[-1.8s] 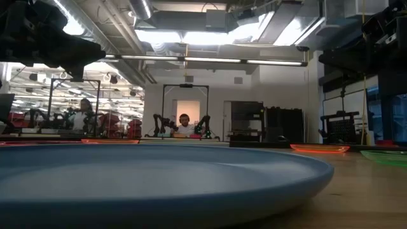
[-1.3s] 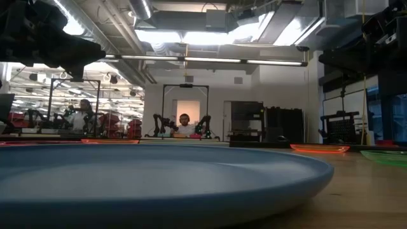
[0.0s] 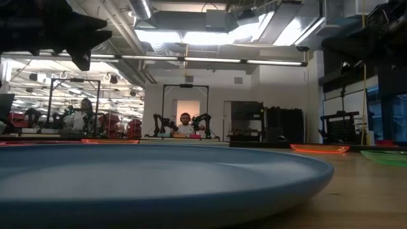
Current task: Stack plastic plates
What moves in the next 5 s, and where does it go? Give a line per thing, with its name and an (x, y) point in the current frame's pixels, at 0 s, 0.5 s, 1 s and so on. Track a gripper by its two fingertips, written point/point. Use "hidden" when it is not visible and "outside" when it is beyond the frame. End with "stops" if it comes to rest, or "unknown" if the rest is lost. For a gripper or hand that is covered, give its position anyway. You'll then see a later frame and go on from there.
blue plate: (140, 183) (140, 183) (140, 183) (140, 183) (140, 183) (140, 183) (140, 183) (176, 183) (200, 183) (200, 183) (181, 184)
deep teal plate: hidden hidden hidden hidden hidden hidden hidden (3, 138) (36, 75) (86, 39) (131, 105)
robot's left gripper: (112, 31)/(107, 22) (126, 26)/(120, 17) (148, 47)/(147, 41) (134, 44)/(126, 27) (20, 93)/(5, 77) outside outside outside outside (135, 58)/(135, 57) (152, 111)/(152, 111)
robot's right gripper: (323, 34)/(323, 35) (326, 30)/(326, 31) (318, 42)/(318, 42) (319, 22)/(319, 23) (314, 35)/(314, 35) (314, 36)/(313, 36) (314, 39)/(314, 39) (311, 42)/(311, 42) (311, 43)/(310, 43) (310, 45)/(310, 45) (309, 46)/(309, 46)

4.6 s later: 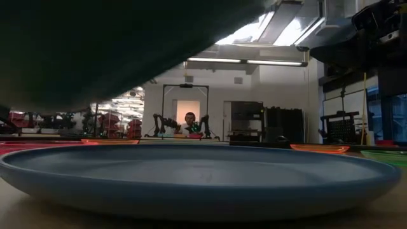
blue plate: (200, 183) (176, 185) (172, 185) stops
deep teal plate: (95, 41) (140, 121) (152, 137) (155, 137) (158, 137) (159, 143) stops
opaque pink plate: hidden hidden hidden hidden hidden hidden hidden hidden (399, 75) (358, 61) (300, 48)
robot's left gripper: (148, 64)/(148, 64) (150, 116)/(150, 116) (163, 106)/(163, 103) (200, 28)/(197, 21) (192, 12)/(188, 2) (194, 16)/(191, 7) (194, 15)/(191, 6) (194, 17)/(192, 8) (195, 17)/(192, 8) (195, 16)/(193, 6) (197, 9)/outside
robot's right gripper: (310, 44)/(310, 44) (310, 46)/(309, 46) (314, 39)/(310, 43) (326, 48)/(312, 64) outside outside outside outside outside (330, 87)/(330, 87) (278, 52)/(277, 52)

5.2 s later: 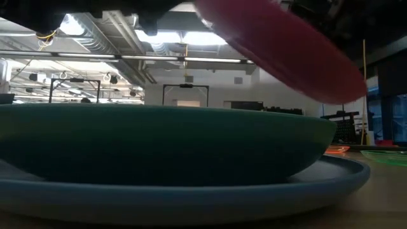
deep teal plate: (159, 144) (159, 144) (165, 145) (176, 145) stops
opaque pink plate: (280, 46) (219, 67) (200, 73) hidden hidden hidden hidden hidden hidden hidden hidden
robot's left gripper: outside outside outside outside (193, 60)/(194, 55) (199, 80)/(201, 76) (187, 115)/(191, 110) (165, 107)/(173, 109) (141, 134)/(152, 134) (141, 144)/(152, 142) (151, 143)/(155, 142)
robot's right gripper: (268, 58)/(268, 58) (231, 76)/(231, 77) (227, 96)/(227, 96) (229, 75)/(226, 85) (296, 62)/(283, 69) (341, 79)/(323, 86) (334, 80)/(318, 86) (332, 88)/(317, 93) (327, 88)/(314, 92) (327, 88)/(314, 92) (325, 91)/(313, 95)

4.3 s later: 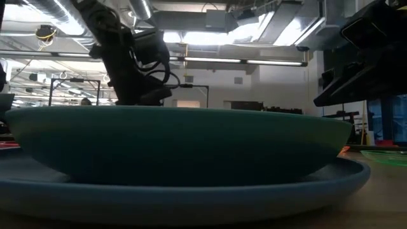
pale green plate: hidden hidden hidden hidden hidden hidden (212, 85) (189, 51) (179, 87) hidden hidden
robot's left gripper: (145, 139)/(156, 137) (146, 144)/(153, 143) (153, 141)/(155, 141) (153, 142)/(154, 142) (166, 141)/(166, 141) (181, 127)/(181, 127) (195, 87)/(195, 87) (189, 77)/(189, 77) (188, 101)/(188, 101) (188, 110)/(189, 107) (166, 65)/(165, 57)
robot's right gripper: (327, 88)/(314, 92) (326, 89)/(313, 93) (325, 92)/(313, 95) (323, 91)/(312, 95) (324, 96)/(313, 99) (324, 97)/(313, 99) (325, 99)/(314, 101) (322, 98)/(312, 100) (323, 99)/(313, 101) (323, 100)/(313, 102) (320, 97)/(311, 100)

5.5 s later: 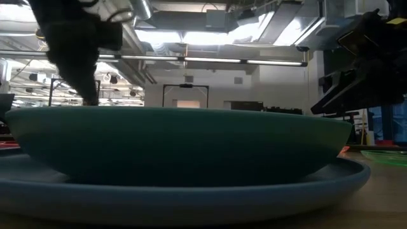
transparent pink plate: (37, 148) (37, 148) (37, 148) (51, 142) (82, 128) (145, 87) (182, 49) (181, 77) (193, 99) hidden hidden
robot's left gripper: (97, 105)/(97, 104) (74, 145)/(73, 149) (66, 150)/(66, 155) (64, 152)/(64, 152) (92, 127)/(92, 127) (142, 63)/(142, 63) outside (143, 36)/(142, 35) (145, 39)/(133, 22) (162, 46)/(159, 41) (136, 96)/(137, 98)
robot's right gripper: (321, 99)/(311, 101) (321, 99)/(312, 101) (320, 99)/(311, 100) (321, 99)/(311, 101) (321, 99)/(311, 101) (321, 99)/(312, 101) (321, 100)/(312, 102) (321, 100)/(312, 102) (321, 100)/(312, 102) (308, 96)/(303, 96) (303, 94)/(300, 93)

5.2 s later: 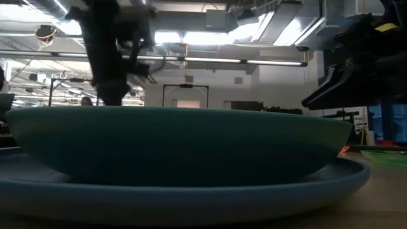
transparent orange plate: hidden hidden hidden hidden hidden hidden hidden hidden (183, 52) (188, 70) (191, 78)
robot's left gripper: (119, 116)/(120, 119) (110, 130)/(112, 133) (113, 131)/(114, 135) (112, 135)/(113, 138) (110, 142)/(110, 143) (119, 136)/(119, 136) (151, 102)/(151, 102) (162, 43)/(162, 43) outside (147, 39)/(147, 38) (131, 54)/(114, 34)
robot's right gripper: (307, 96)/(302, 95) (330, 101)/(317, 102) stops

